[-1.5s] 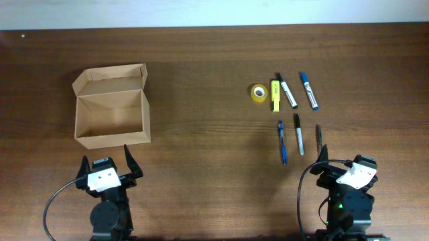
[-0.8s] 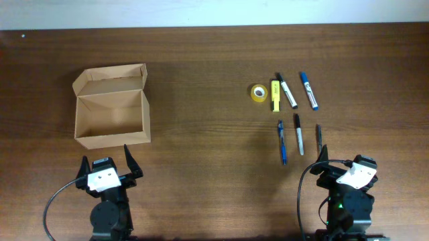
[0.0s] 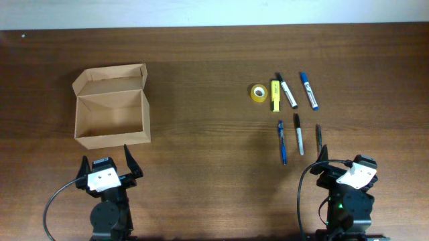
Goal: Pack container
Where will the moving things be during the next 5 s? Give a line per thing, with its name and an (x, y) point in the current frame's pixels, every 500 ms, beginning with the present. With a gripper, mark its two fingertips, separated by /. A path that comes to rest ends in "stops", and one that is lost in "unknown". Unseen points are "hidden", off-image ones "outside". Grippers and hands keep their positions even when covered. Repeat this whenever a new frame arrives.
open cardboard box: (112, 107) (112, 107) (112, 107) (112, 107) (112, 107) (114, 105) (123, 96) (180, 77) (197, 99) stops
robot's left gripper: (87, 158)/(124, 146) (88, 157)/(125, 146) (97, 144)/(138, 142) (96, 89)/(137, 86) (133, 96)/(154, 93) (147, 109)/(150, 109) (159, 94)/(159, 94) (219, 80)/(219, 80) (229, 102)/(230, 102) (214, 92)/(243, 92) (202, 71)/(237, 71)

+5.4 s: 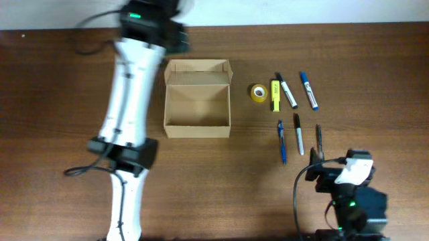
yellow tape roll: (259, 93) (259, 93) (259, 93) (259, 93) (259, 93) (259, 93) (259, 93) (236, 91) (213, 89) (190, 87) (200, 110)
robot's left gripper: (130, 49)/(166, 42) (54, 56)/(89, 39) (50, 62)/(84, 44) stops
robot's right gripper: (314, 149)/(352, 150) (314, 95)/(353, 93) (274, 74)/(305, 71) (254, 89)/(274, 86) (255, 89)/(268, 87) (259, 87)/(270, 86) (261, 94)/(269, 93) (266, 96)/(268, 96) (266, 70)/(266, 70) (197, 81)/(197, 81) (204, 108)/(204, 108)

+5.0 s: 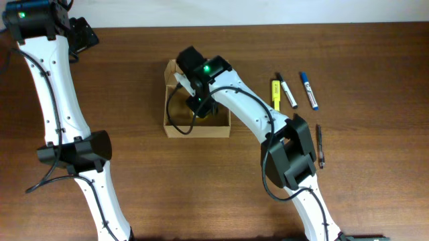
yellow tape roll: (200, 110) (202, 119) (202, 119) (202, 119) (202, 119) (202, 119) (202, 119) (202, 119) hidden (202, 127) (202, 127)
yellow highlighter: (276, 96) (276, 96) (276, 96) (276, 96) (276, 96) (278, 91) (255, 74) (186, 91) (196, 116) (189, 120) (185, 119)
white marker with black cap: (287, 91) (287, 91) hidden (287, 91) (287, 91) (298, 90) (302, 90) (298, 90) stops
robot's right gripper: (204, 108)/(204, 108) (202, 116)/(212, 107) (212, 51)/(238, 40) (273, 80)/(293, 82) (266, 100)/(283, 102) (276, 101)/(278, 101) (255, 55)/(257, 54) (189, 102)/(190, 100) (201, 124)/(203, 122) (190, 103)/(201, 91) (276, 37)/(302, 35)

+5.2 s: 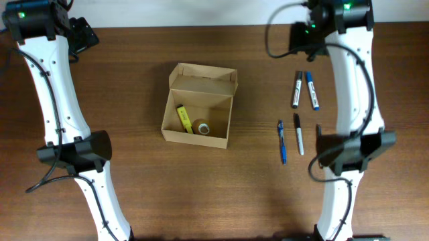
white marker with black cap: (297, 90) (297, 90) (294, 85) (288, 76) (282, 67) (211, 62) (194, 110) (196, 124) stops
white marker with blue cap: (312, 91) (312, 91) (315, 93) (321, 96) (327, 99) (336, 102) (343, 105) stops
robot's right gripper: (296, 52)/(319, 54) (288, 95)/(306, 99) (289, 98)/(301, 101) (295, 102)/(299, 103) (290, 95)/(290, 95) (214, 79)/(215, 78) (209, 120)/(209, 120) (210, 128)/(216, 117) (226, 60)/(248, 51) (334, 65)/(351, 74) (328, 106)/(342, 114)

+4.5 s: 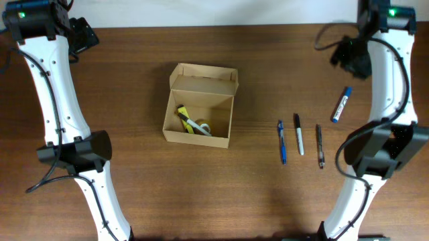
white marker with blue cap: (341, 104) (341, 104) (341, 104) (341, 104) (343, 106) (327, 91) (280, 48) (197, 92) (199, 112) (199, 112) (205, 112)
robot's right gripper: (335, 70)/(351, 79) (328, 106)/(342, 114) (335, 104)/(350, 113) (338, 104)/(352, 114) (337, 108)/(348, 115) (333, 112)/(334, 112) (269, 57)/(270, 56) (205, 97)/(205, 97) (204, 115)/(204, 115) (203, 118)/(205, 113) (207, 105)/(215, 90)

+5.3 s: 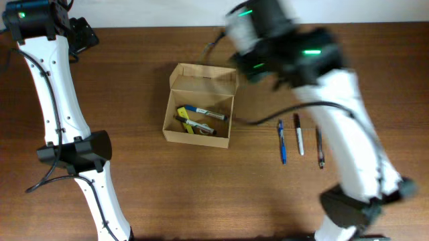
white marker with black cap: (196, 125) (196, 125) (196, 125) (196, 125) (196, 125) (196, 125) (196, 125) hidden (189, 131) stops
blue ballpoint pen: (282, 142) (282, 142) (282, 142) (287, 142) (256, 116) (216, 100) (200, 120) hidden (199, 127) stops
robot's right gripper: (242, 62)/(261, 46) (302, 103)/(316, 103) (278, 138)/(292, 138) (288, 146)/(289, 146) (273, 107)/(273, 107) (206, 100)/(206, 99) (202, 121)/(202, 121) (207, 132)/(212, 116) (237, 73)/(259, 51) (293, 114)/(315, 112) (288, 135)/(307, 134)

